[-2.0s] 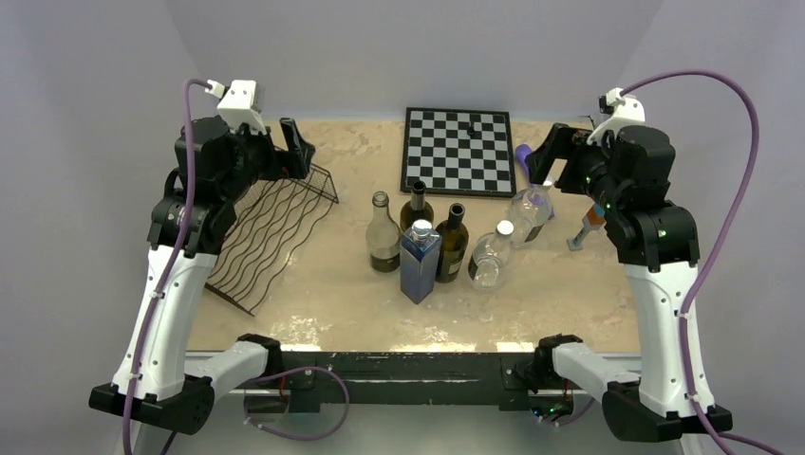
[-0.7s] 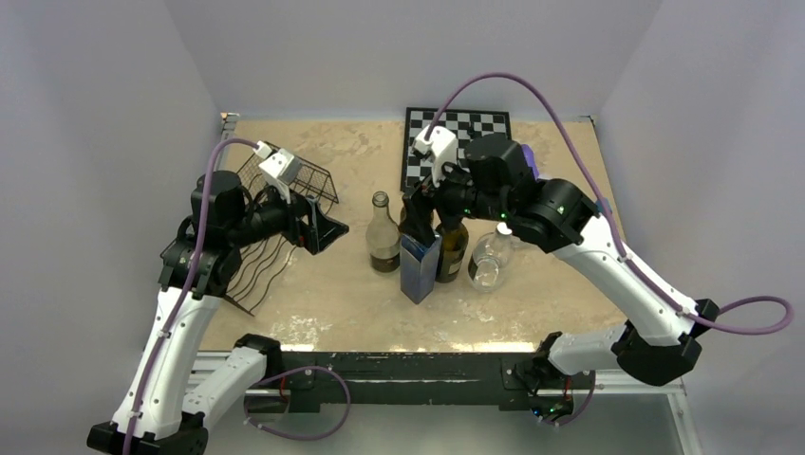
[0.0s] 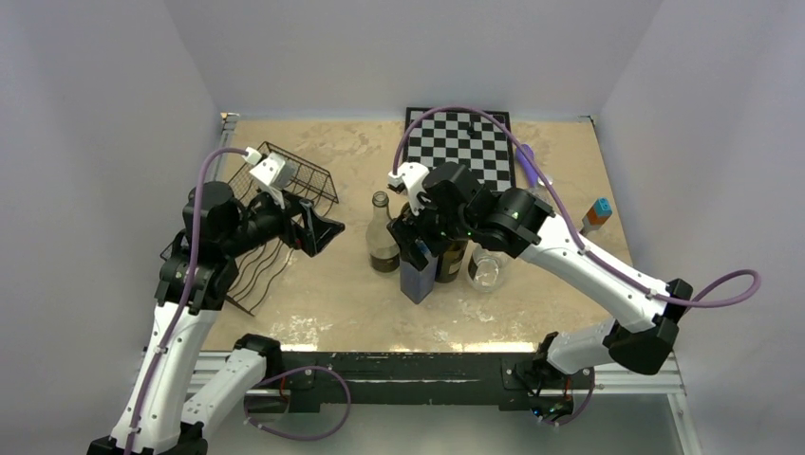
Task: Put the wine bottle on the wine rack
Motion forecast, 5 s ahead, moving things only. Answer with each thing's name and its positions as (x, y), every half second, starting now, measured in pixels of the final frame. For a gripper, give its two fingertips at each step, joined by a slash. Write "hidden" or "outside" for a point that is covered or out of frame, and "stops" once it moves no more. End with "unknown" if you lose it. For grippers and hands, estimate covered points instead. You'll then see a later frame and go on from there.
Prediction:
blue square glass bottle: (420, 261) (420, 261) (420, 261) (420, 262) (423, 265) (417, 261) (417, 276) (413, 266) (416, 260) (409, 243) (401, 223)
robot's left gripper: (314, 203)/(343, 224) (308, 203)/(338, 222) (302, 204)/(334, 223) (303, 206)/(335, 223) (309, 211)/(338, 228) (353, 238)/(360, 269) (402, 269)/(396, 302) (415, 275)/(406, 310) (414, 277)/(406, 305) (395, 245)/(397, 279) (369, 203)/(379, 238)
robot's right gripper: (403, 257)/(427, 230) (414, 260)/(433, 242) (408, 253)/(437, 227) (408, 251)/(427, 234) (414, 258)/(433, 238) (423, 242)/(439, 218) (421, 254)/(434, 230) (416, 246)/(428, 222) (427, 249)/(436, 222) (427, 255)/(441, 209) (431, 242)/(448, 192)

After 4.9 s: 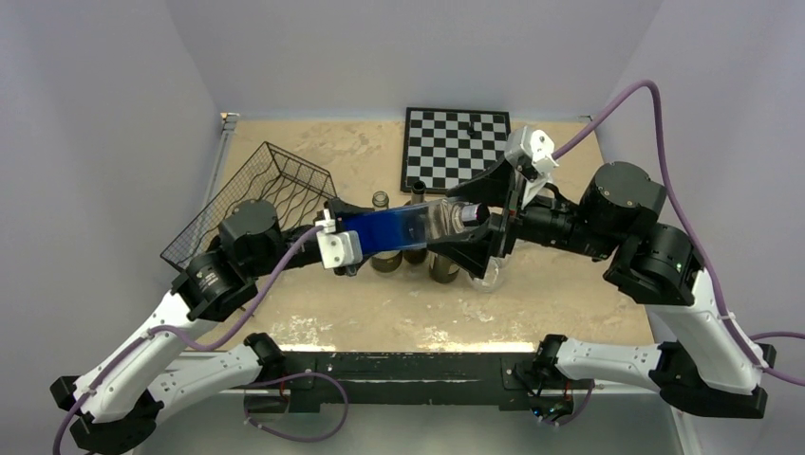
blue square glass bottle: (405, 227) (383, 201) (378, 200) (380, 201) (382, 197) (383, 195) (384, 197) (377, 188) (378, 188) (354, 236) (327, 303)
robot's left gripper: (372, 209)/(381, 244) (349, 177)/(362, 209) (347, 166)/(355, 196) (362, 166)/(366, 195) (366, 155)/(370, 181) (370, 155)/(374, 181) (368, 157)/(372, 184) (340, 148)/(360, 184) (259, 151)/(310, 188) (188, 173)/(241, 187) (196, 206)/(247, 216)
robot's right gripper: (428, 243)/(445, 194) (466, 235)/(483, 185) (436, 223)/(460, 181) (420, 236)/(447, 199) (417, 242)/(446, 207) (418, 238)/(443, 209) (419, 235)/(439, 212) (412, 233)/(431, 210) (409, 224)/(430, 203) (387, 272)/(403, 249) (363, 330)/(375, 305)

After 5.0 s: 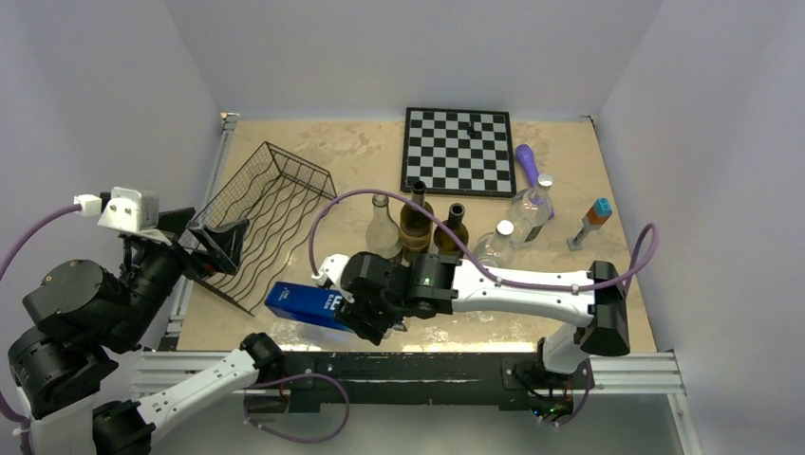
blue square glass bottle: (324, 309) (306, 307) (298, 289) (292, 275) (292, 266) (286, 273) (270, 282) (250, 288) (243, 290) (234, 288) (229, 288)
robot's left gripper: (196, 207)/(247, 217) (192, 215)/(242, 226) (209, 216)/(257, 231) (219, 231)/(267, 234) (235, 230)/(282, 226) (232, 224)/(280, 220) (233, 222)/(281, 221) (238, 223)/(285, 225) (240, 226)/(284, 232) stops
robot's right gripper: (362, 331)/(373, 305) (336, 329)/(348, 306) (330, 316)/(343, 293) (317, 298)/(333, 279) (316, 290)/(332, 272) (313, 298)/(328, 278) (296, 303)/(310, 282) (273, 303)/(287, 283) (268, 305)/(283, 285) (263, 304)/(278, 284) (237, 302)/(257, 273)

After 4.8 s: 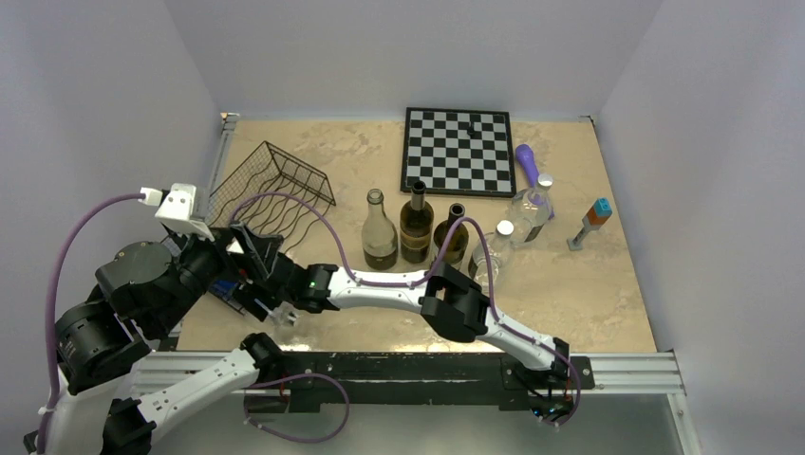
robot's left gripper: (239, 228)/(282, 235) (235, 230)/(278, 236) (230, 229)/(273, 235) (226, 229)/(270, 234) (223, 228)/(266, 233) (223, 232)/(267, 237) (226, 234)/(268, 239) (235, 217)/(279, 216) (249, 205)/(290, 192) (271, 213)/(296, 200) (277, 202)/(291, 199)
robot's right gripper: (250, 307)/(268, 280) (248, 303)/(268, 274) (285, 296)/(290, 290) (295, 318)/(298, 314) (287, 317)/(291, 311) (279, 319)/(294, 294) (285, 306)/(304, 278) (324, 260)/(341, 240) (371, 231)/(392, 212) (400, 216)/(423, 200) (407, 214)/(430, 199)

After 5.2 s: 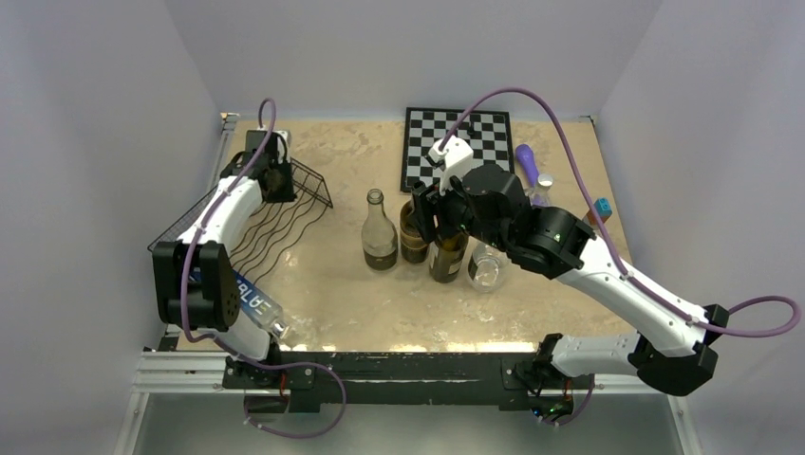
blue square glass bottle: (235, 290) (261, 290) (286, 289) (292, 289) (292, 289) (290, 288) (285, 287) stops
black wire wine rack: (245, 222) (259, 222) (274, 222) stops
robot's left gripper: (286, 199)/(291, 198) (306, 191)/(306, 191) (305, 182)/(326, 188) (260, 155)/(299, 157) (209, 224)/(244, 203) (204, 246)/(234, 220) (209, 245)/(237, 219) (209, 244)/(237, 218) (195, 221)/(225, 194) (256, 185)/(286, 173) (282, 201)/(306, 194)
robot's right gripper: (410, 215)/(433, 200) (413, 216)/(436, 201) (412, 226)/(441, 206) (386, 281)/(402, 251) (366, 326)/(370, 305) (358, 322)/(358, 321) (338, 319)/(338, 319) (327, 322)/(330, 310) (305, 289)/(317, 259) (356, 221)/(389, 186) (364, 215)/(389, 193)

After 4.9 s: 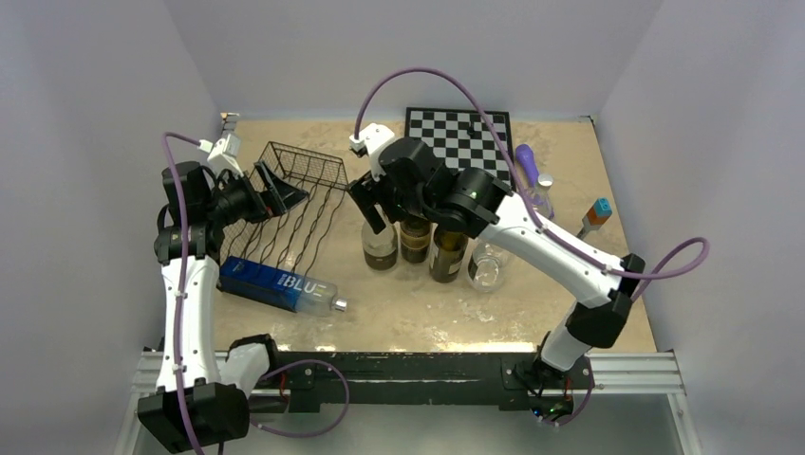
clear wine bottle with dark label: (380, 234) (380, 234) (381, 236) (387, 247) (401, 280) (403, 286) (406, 282) (406, 279) (405, 258) (383, 249) (368, 239)
robot's left gripper: (282, 200)/(306, 193) (277, 205)/(303, 196) (275, 206)/(302, 197) (328, 220)/(344, 235) (390, 255)/(393, 284) (406, 271)/(401, 307) (415, 279)/(409, 316) (418, 281)/(412, 317) (403, 251)/(409, 292) (361, 224)/(371, 263) (350, 203)/(355, 239)
robot's right gripper: (365, 213)/(394, 188) (365, 217)/(381, 205) (371, 215)/(382, 207) (385, 220)/(395, 211) (408, 241)/(418, 232) (414, 246)/(423, 237) (420, 244)/(428, 234) (422, 242)/(430, 232) (422, 245)/(437, 222) (432, 242)/(452, 207) (399, 253)/(425, 222)

